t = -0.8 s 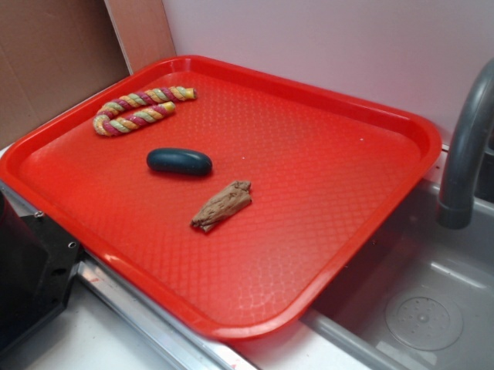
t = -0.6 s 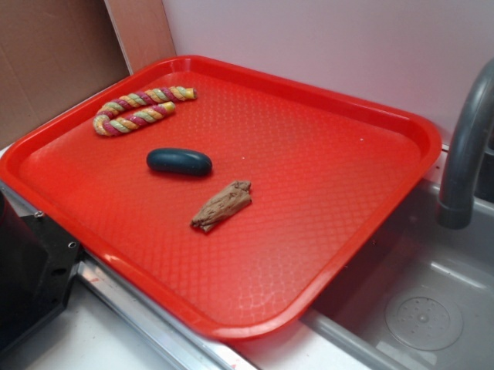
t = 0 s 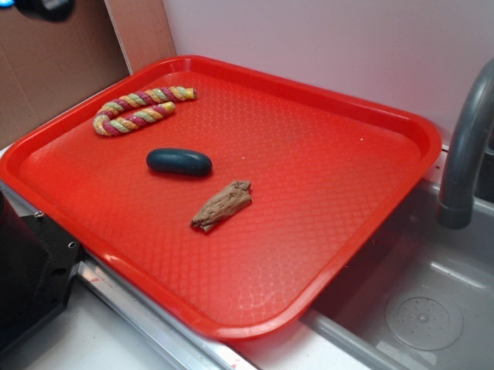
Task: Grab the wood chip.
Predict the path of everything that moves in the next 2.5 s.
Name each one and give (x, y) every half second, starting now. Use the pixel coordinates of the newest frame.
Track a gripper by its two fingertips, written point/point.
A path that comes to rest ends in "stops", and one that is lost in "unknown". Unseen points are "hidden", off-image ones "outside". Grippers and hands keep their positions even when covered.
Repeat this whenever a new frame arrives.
brown wood chip: (222, 206) (222, 206) (222, 206) (222, 206) (205, 180) (187, 153)
robot's right gripper: (15, 11)/(57, 19) (104, 89)/(154, 100) (182, 180)/(231, 206) (219, 200)/(261, 224) (219, 210)/(244, 226) (186, 113)/(206, 123)

